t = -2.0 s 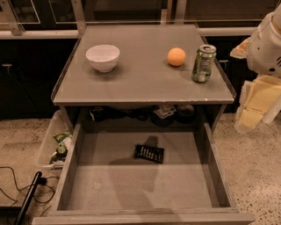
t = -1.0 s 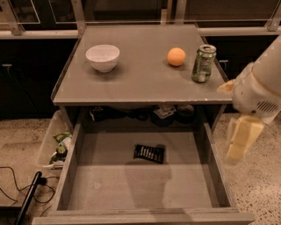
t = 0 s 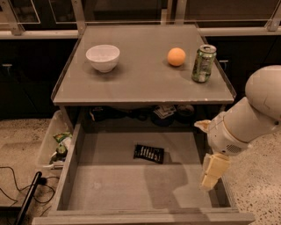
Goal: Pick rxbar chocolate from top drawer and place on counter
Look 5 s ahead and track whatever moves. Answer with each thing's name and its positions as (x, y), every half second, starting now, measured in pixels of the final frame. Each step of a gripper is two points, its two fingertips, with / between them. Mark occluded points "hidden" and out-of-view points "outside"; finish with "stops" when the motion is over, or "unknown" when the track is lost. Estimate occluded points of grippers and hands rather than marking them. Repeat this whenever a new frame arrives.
robot gripper with yellow fingers: (195, 124)/(205, 189) (188, 121)/(194, 183) (178, 118)/(181, 176) (169, 120)/(169, 172) (160, 124)/(160, 173) (155, 127)/(153, 173) (154, 128)/(149, 173) (154, 131)/(149, 176) (150, 137)/(145, 171) (147, 142)/(144, 164) (146, 145)/(144, 160)

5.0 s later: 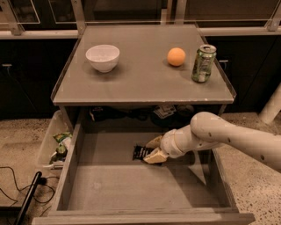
black rxbar chocolate bar: (148, 155) (148, 155) (150, 156) (153, 149) (160, 136) (167, 122) (168, 116) (159, 95) (150, 73) (148, 68) (147, 69)
robot gripper with yellow fingers: (146, 145)/(144, 160) (146, 146)/(144, 160) (147, 146)/(145, 160) (150, 139)/(149, 153) (157, 127)/(156, 141) (162, 113)/(162, 129) (163, 107)/(164, 123) (154, 85)/(155, 101) (144, 62)/(145, 79) (143, 57)/(143, 72) (144, 58)/(143, 71)

